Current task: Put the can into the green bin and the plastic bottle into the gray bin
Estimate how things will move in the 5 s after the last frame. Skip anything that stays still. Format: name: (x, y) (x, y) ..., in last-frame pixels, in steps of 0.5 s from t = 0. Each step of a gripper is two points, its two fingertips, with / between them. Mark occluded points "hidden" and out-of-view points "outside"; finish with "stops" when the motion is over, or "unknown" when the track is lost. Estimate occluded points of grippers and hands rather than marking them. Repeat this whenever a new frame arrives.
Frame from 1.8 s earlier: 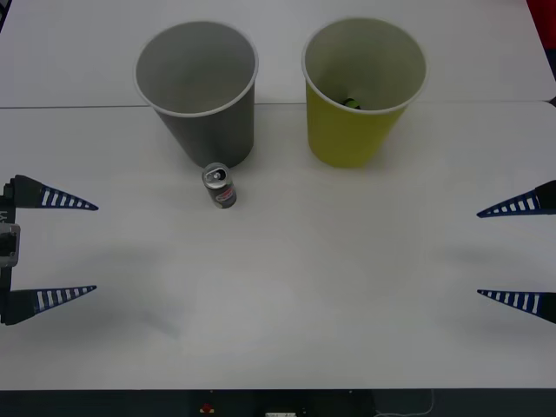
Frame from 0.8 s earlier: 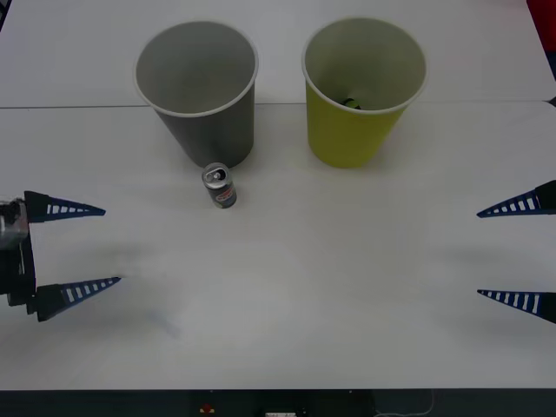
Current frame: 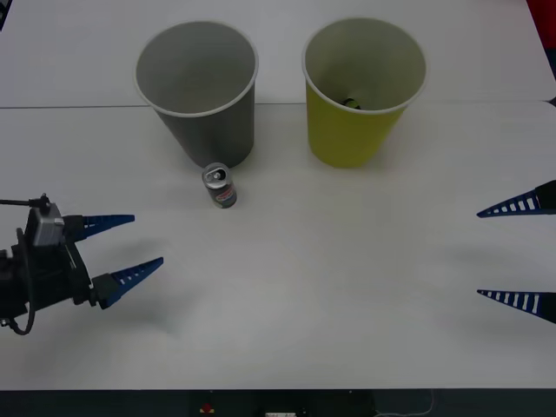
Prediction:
black soda can: (220, 185) (220, 185) (220, 185) (220, 185) (220, 185) (220, 185) (219, 185) (219, 186) (217, 190) (210, 196) (197, 191)
robot's left gripper: (160, 257)/(135, 217) (191, 243)/(163, 212) (202, 222)/(164, 194) (216, 211)/(176, 186) (229, 203)/(190, 179) (241, 194)/(203, 171) (250, 188)/(213, 166) (236, 178)/(227, 173) (231, 179)/(228, 177) (230, 191)/(228, 190) (214, 188)/(212, 186)

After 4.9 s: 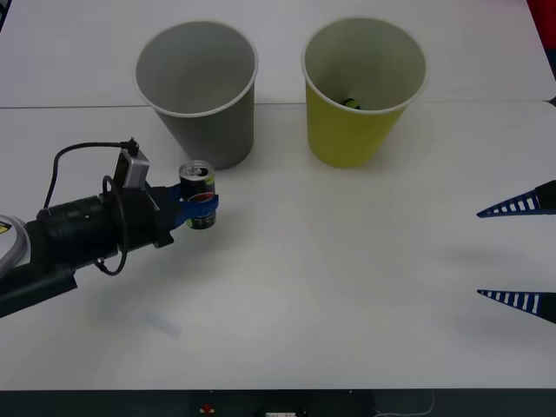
black soda can: (199, 195) (191, 181) (197, 155) (241, 91) (309, 49) (360, 35) (379, 35) (364, 60) (339, 98) stops
robot's left gripper: (219, 190)/(217, 188) (207, 181)/(205, 179) (221, 158)/(219, 155) (257, 99)/(255, 95) (326, 57)/(323, 54) (377, 38)/(374, 35) (392, 34)/(389, 31) (407, 55)/(377, 23) (376, 60)/(339, 11) (305, 79)/(273, 20) (226, 121)/(206, 53)

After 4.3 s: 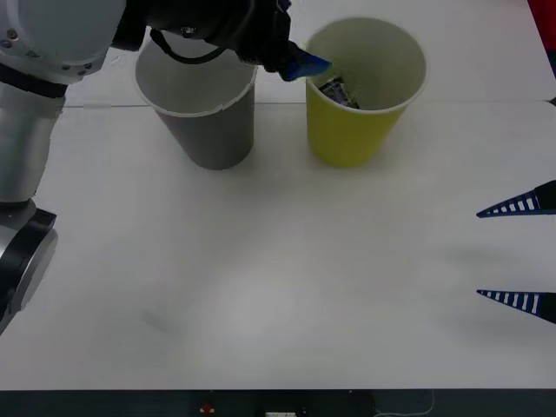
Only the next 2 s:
robot's left gripper: (328, 63)/(293, 7) (253, 108)/(229, 43) (176, 157)/(164, 88) (114, 217)/(114, 147) (63, 249)/(71, 180)

